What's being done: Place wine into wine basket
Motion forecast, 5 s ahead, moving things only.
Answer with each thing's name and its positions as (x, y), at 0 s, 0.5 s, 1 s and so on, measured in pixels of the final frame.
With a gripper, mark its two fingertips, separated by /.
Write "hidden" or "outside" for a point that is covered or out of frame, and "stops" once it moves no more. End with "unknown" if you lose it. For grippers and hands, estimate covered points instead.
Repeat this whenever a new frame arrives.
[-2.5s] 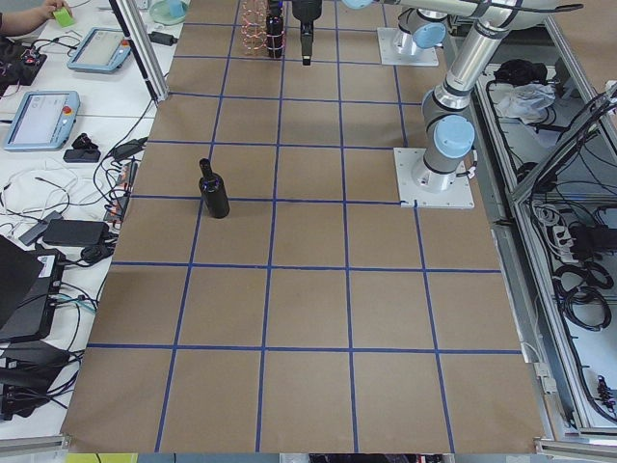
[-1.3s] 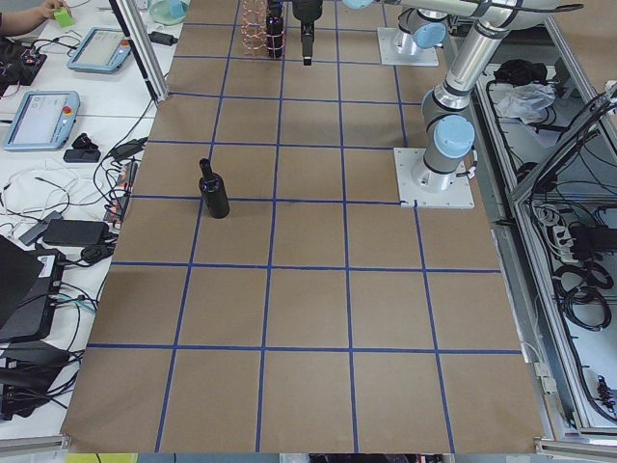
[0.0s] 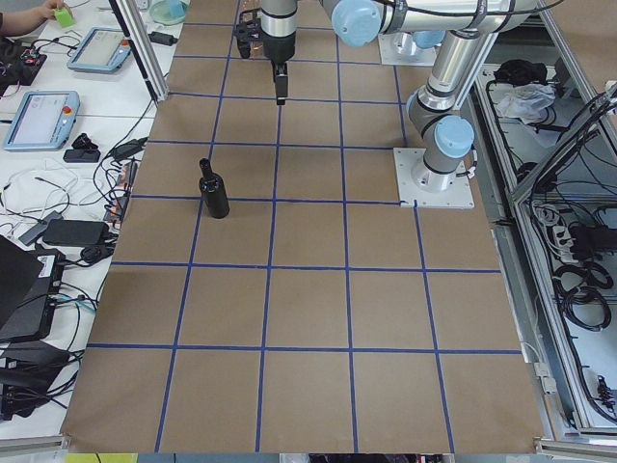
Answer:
dark wine bottle: (213, 192) (213, 192) (213, 192) (213, 192) (213, 192) (213, 192) (213, 191) (215, 186) (222, 169) (237, 135) (251, 100)
robot's left gripper: (281, 104)/(278, 80) (246, 137)/(246, 113) (217, 163)/(219, 138) (202, 181)/(205, 156) (201, 188)/(204, 163) (203, 185)/(206, 167) (207, 182)/(208, 170) (208, 179)/(209, 170) (212, 154)/(214, 145) (225, 104)/(226, 96) (249, 82)/(248, 74)

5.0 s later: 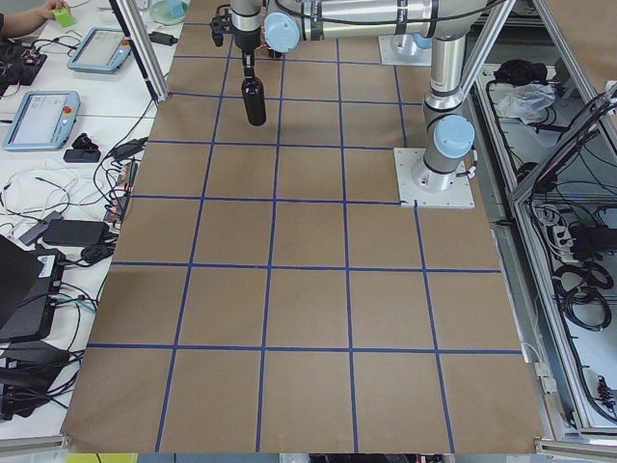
dark wine bottle: (253, 97) (262, 86) (273, 81) (280, 81) (282, 82) (285, 83) stops
robot's left gripper: (250, 81)/(250, 73) (260, 70)/(260, 63) (273, 63)/(272, 56) (281, 66)/(281, 60) (283, 68)/(283, 61) (284, 69)/(284, 63) (284, 70)/(284, 63) (285, 68)/(284, 51) (280, 52)/(278, 31) (270, 69)/(272, 49) (276, 71)/(278, 51)
robot's right gripper: outside outside outside outside outside outside outside outside outside (285, 8)/outside (275, 46)/(281, 32)

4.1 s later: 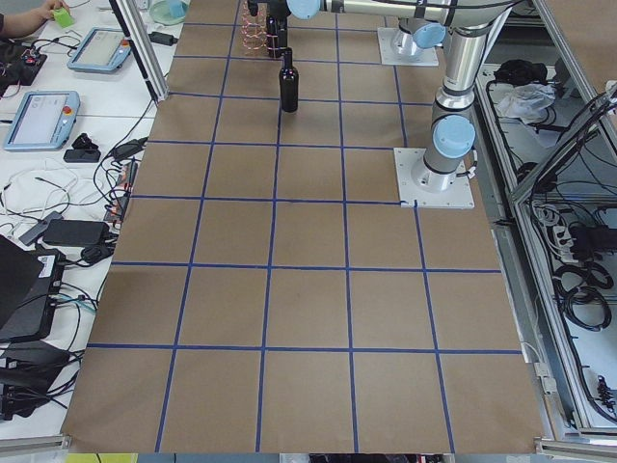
dark wine bottle: (289, 85) (289, 85) (289, 85) (289, 85) (289, 85) (290, 85) (290, 85) (289, 83) (290, 81) (291, 77) (309, 33)
robot's left gripper: (277, 52)/(275, 31) (270, 70)/(273, 51) (276, 70)/(278, 51) (285, 64)/(288, 45) (293, 65)/(296, 46) stops
robot's right gripper: outside (282, 13)/(287, 1) (275, 49)/(281, 35) (281, 61)/(285, 47) (283, 62)/(286, 54) (285, 61)/(286, 57) (285, 63)/(288, 54) (289, 64)/(291, 56) (289, 62)/(291, 57) (292, 47)/(294, 42) outside

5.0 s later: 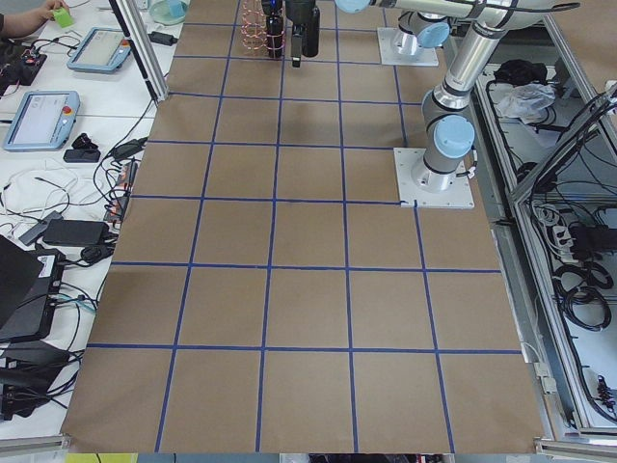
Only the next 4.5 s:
dark wine bottle: (310, 29) (297, 19) (284, 10) (277, 6) (276, 9) stops

